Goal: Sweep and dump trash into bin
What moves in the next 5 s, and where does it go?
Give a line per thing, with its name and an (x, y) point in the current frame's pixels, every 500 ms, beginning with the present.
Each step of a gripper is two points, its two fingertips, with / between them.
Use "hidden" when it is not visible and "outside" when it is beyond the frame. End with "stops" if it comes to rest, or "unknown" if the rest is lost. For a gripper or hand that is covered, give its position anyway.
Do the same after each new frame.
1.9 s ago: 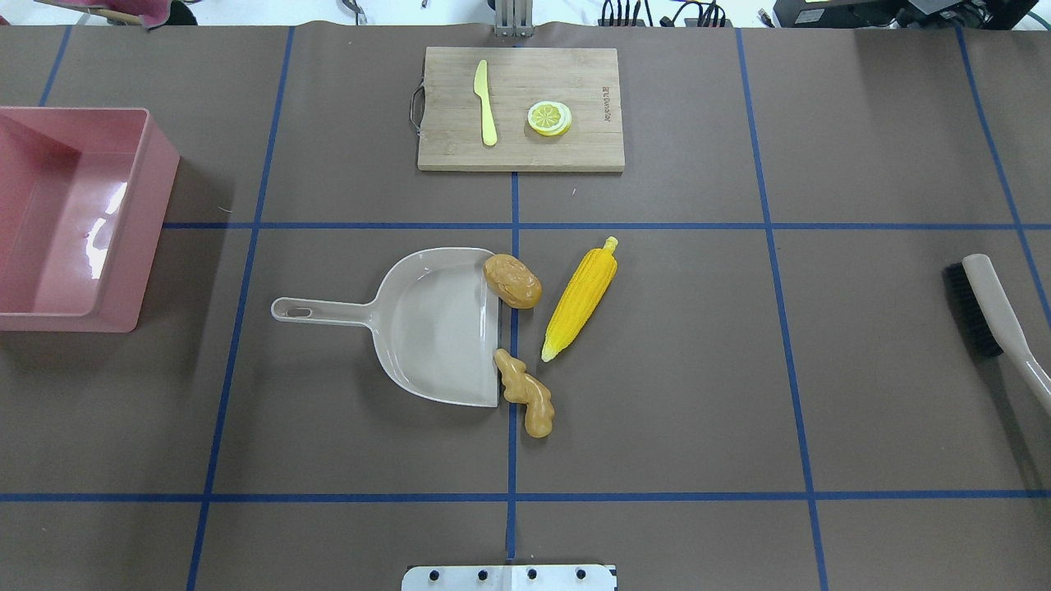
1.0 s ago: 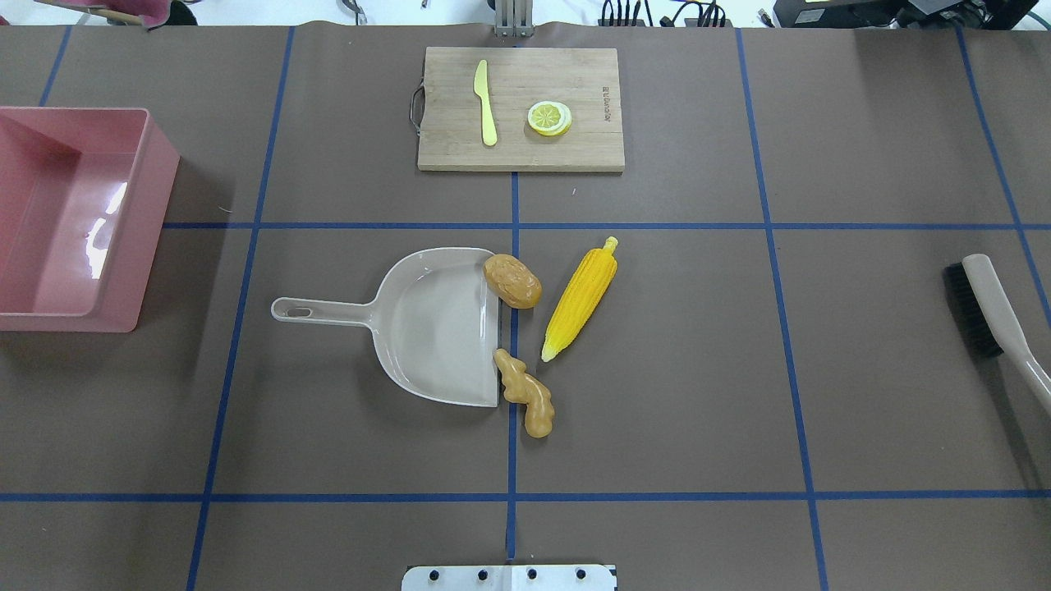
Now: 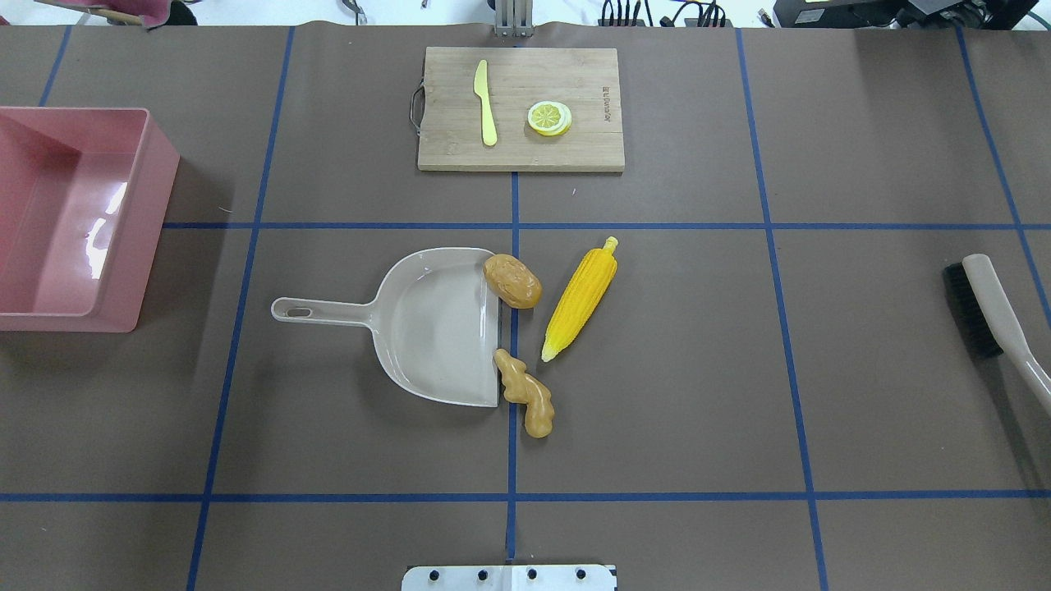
white brush with black bristles: (1000, 332) (1000, 332) (1000, 332) (1000, 332) (1000, 332) (1000, 332) (1000, 332) (999, 332) (998, 329) (966, 269) (926, 196)
robot's left gripper: outside outside outside (139, 272)/(154, 332) (220, 282)/(215, 350) (229, 269)/(223, 337) (258, 257)/(252, 321) (269, 264)/(264, 328) (285, 282)/(279, 346) (310, 303)/(302, 366) (322, 303)/(315, 365)
robot's right gripper: outside outside outside (1041, 354)/outside (1030, 382)/outside (1020, 390)/outside (1009, 403)/outside (1015, 405)/outside (1022, 401)/(1038, 397) (1019, 362)/(1034, 358) (960, 274)/(976, 271)

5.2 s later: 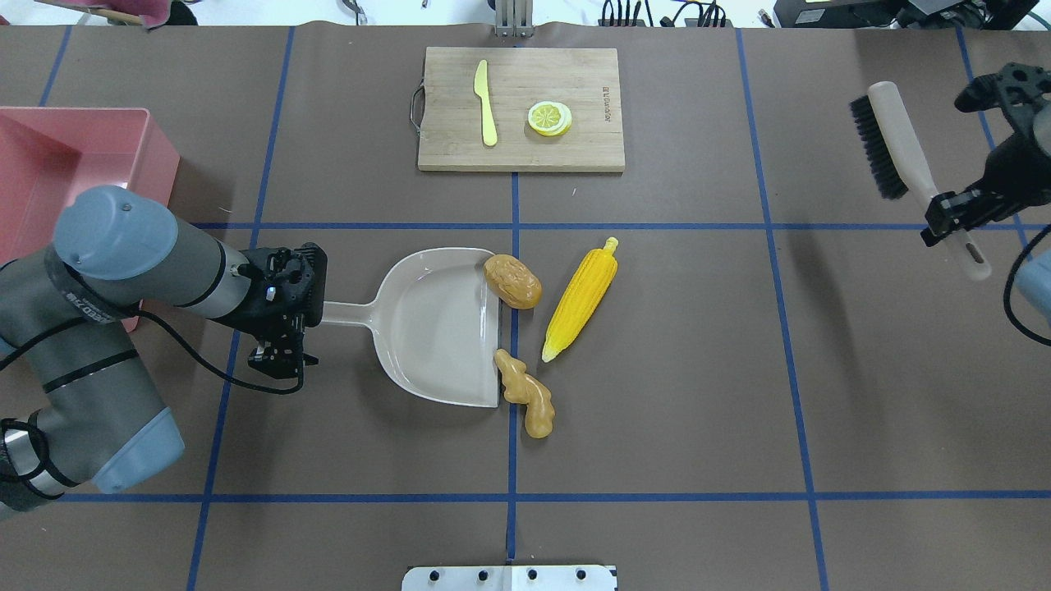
white brush with black bristles: (910, 167) (846, 201) (783, 235) (729, 270) (680, 304) (629, 335) (587, 334) (545, 333) (523, 333) (503, 332) (493, 326)
yellow corn cob: (580, 299) (580, 299) (580, 299) (580, 299) (577, 301) (568, 306) (540, 309) (512, 312) (490, 311) (468, 311) (451, 310)
brown potato: (512, 281) (512, 281) (512, 281) (512, 281) (512, 281) (511, 281) (488, 284) (466, 287) (448, 295) (430, 304) (415, 312)
tan ginger root: (525, 392) (525, 392) (525, 392) (525, 392) (525, 392) (525, 392) (518, 394) (511, 395) (498, 395) (485, 393) (473, 392)
robot's right gripper: (919, 245)/(937, 241) (844, 231)/(861, 225) (793, 286)/(811, 279) (740, 345)/(759, 340) (687, 362)/(705, 358) (635, 401)/(653, 396) (592, 408)/(610, 405) (541, 399)/(558, 396) (506, 394)/(524, 392) (478, 397)/(496, 397) (464, 397)/(483, 400)

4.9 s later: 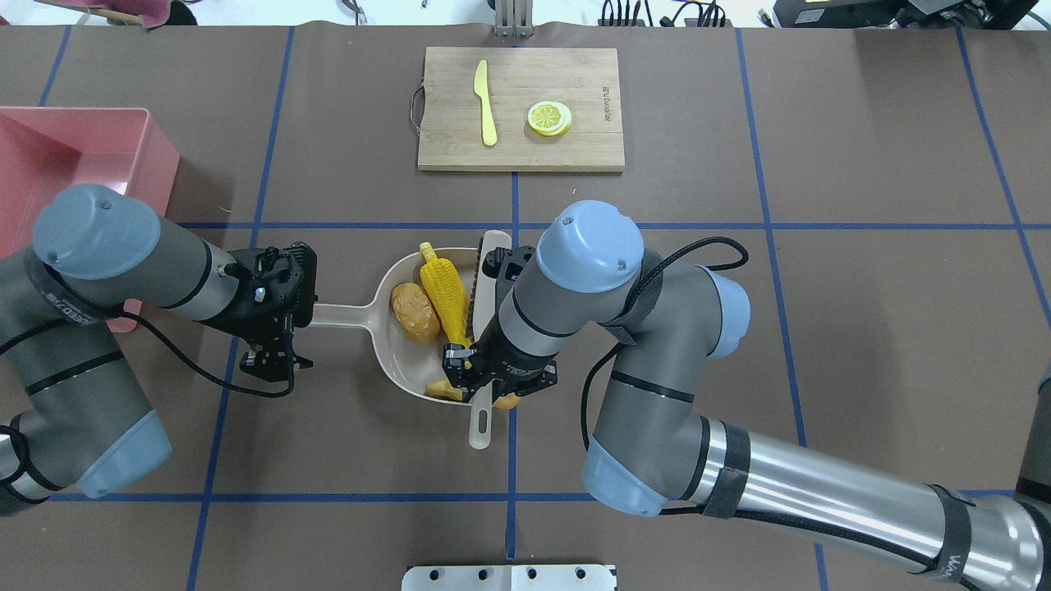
white brush with black bristles: (486, 332) (533, 293) (576, 308) (577, 363) (568, 425) (538, 426) (514, 420) (506, 411) (539, 380) (593, 338) (657, 307)
tan ginger root: (473, 392) (473, 392) (473, 392) (473, 392) (473, 392) (472, 392) (455, 389) (446, 378) stops
robot's left gripper: (316, 310)/(311, 368) (316, 309)/(311, 367) (315, 310)/(311, 366) (319, 307)/(316, 362) (326, 309)/(325, 355) (329, 319)/(329, 343) (329, 326)/(329, 337) stops
robot's right gripper: (463, 399)/(482, 402) (504, 361)/(525, 367) (556, 370)/(577, 377) (549, 472)/(571, 477) (545, 508)/(566, 511) (519, 499)/(541, 502) (494, 495)/(516, 497) (481, 486)/(503, 488) (501, 445)/(522, 450) (556, 405)/(578, 412) (631, 381)/(652, 387)

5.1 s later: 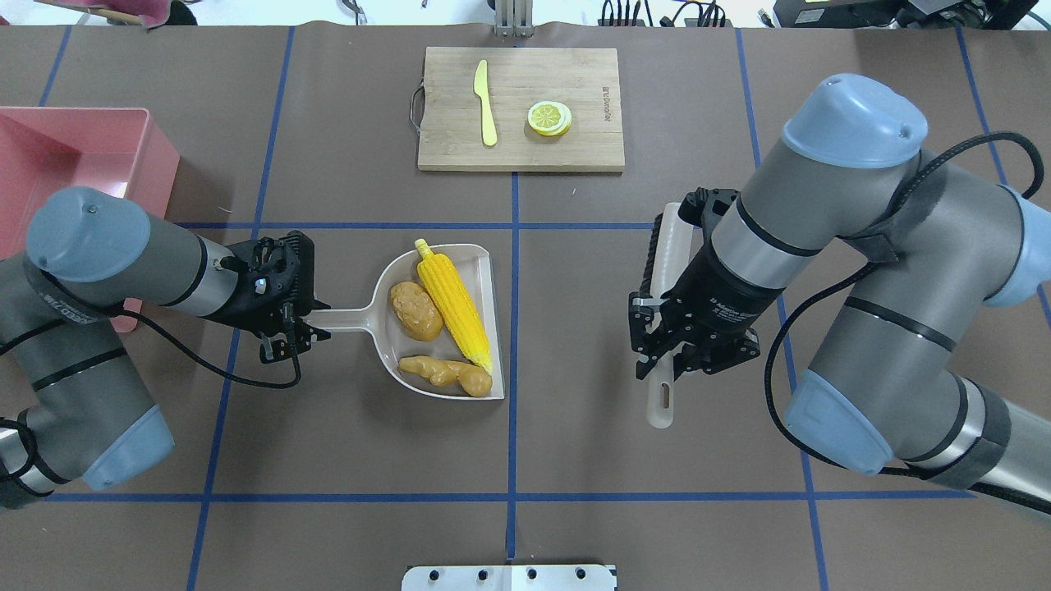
white dustpan: (414, 320) (426, 311) (387, 257) (300, 210) (214, 180) (147, 177) (76, 179) (15, 192) (5, 221) (5, 230) (3, 221)
white brush with black bristles: (665, 304) (713, 266) (776, 245) (861, 280) (936, 317) (971, 320) (975, 319) (964, 314) stops
yellow corn cob: (455, 305) (465, 296) (424, 237) (334, 186) (247, 154) (176, 148) (95, 153) (16, 173) hidden (5, 199) (66, 222)
brown potato: (415, 310) (424, 303) (385, 252) (296, 207) (207, 181) (140, 180) (74, 184) (22, 203) hidden hidden (96, 167)
tan ginger root: (447, 374) (459, 365) (427, 310) (345, 260) (266, 223) (205, 209) (123, 202) (29, 209) hidden hidden (72, 239)
robot's left gripper: (330, 328)/(330, 330) (338, 325)/(338, 326) (306, 284)/(306, 286) (195, 244)/(195, 246) (110, 233)/(111, 235) (42, 241)/(43, 242) outside outside outside outside outside
robot's right gripper: (638, 377)/(660, 383) (698, 348)/(719, 351) (764, 328)/(785, 328) (871, 358)/(891, 357) (949, 395)/(968, 393) (988, 390)/(1005, 388) (997, 394)/(1013, 392) (982, 386)/(998, 384) (973, 383)/(990, 381) (958, 375)/(1000, 369) (978, 330)/(1032, 322)

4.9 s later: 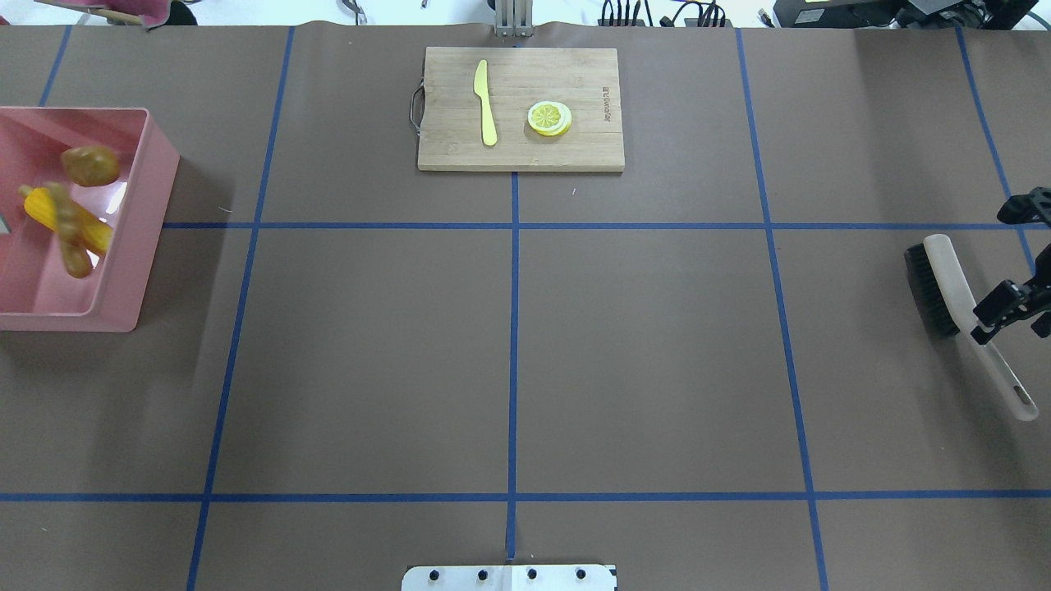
white dustpan: (2, 225) (9, 196) (117, 222) (261, 283) (365, 336) (423, 348) (433, 346) (435, 344) (430, 346) stops
brown potato: (92, 166) (116, 172) (120, 168) hidden hidden hidden hidden hidden hidden hidden (120, 167)
tan ginger root: (69, 230) (90, 288) (92, 294) hidden hidden hidden hidden hidden hidden (92, 294) (92, 294)
robot's left gripper: outside outside outside (220, 272)/(219, 274) (299, 325)/(299, 327) (332, 315)/(331, 317) (345, 313)/(345, 315) (349, 309)/(348, 314) (350, 269)/(329, 333) (177, 218)/(192, 273) outside
robot's right gripper: (971, 343)/(1025, 335) (1038, 232)/outside outside outside outside outside outside outside outside outside outside

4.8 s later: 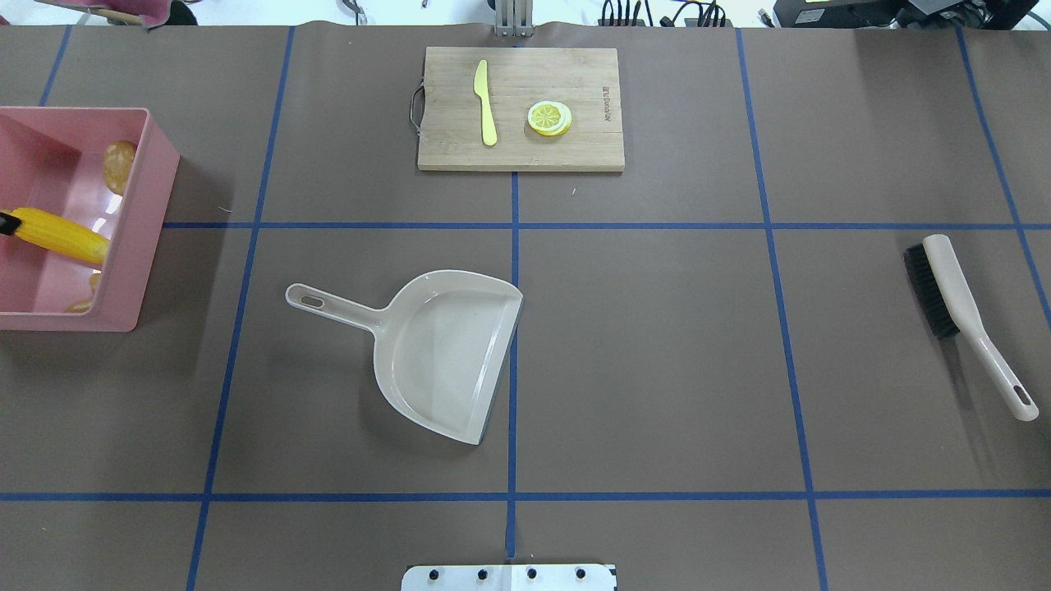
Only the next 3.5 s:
robot's left gripper: outside/(19, 237) outside outside outside outside outside outside outside

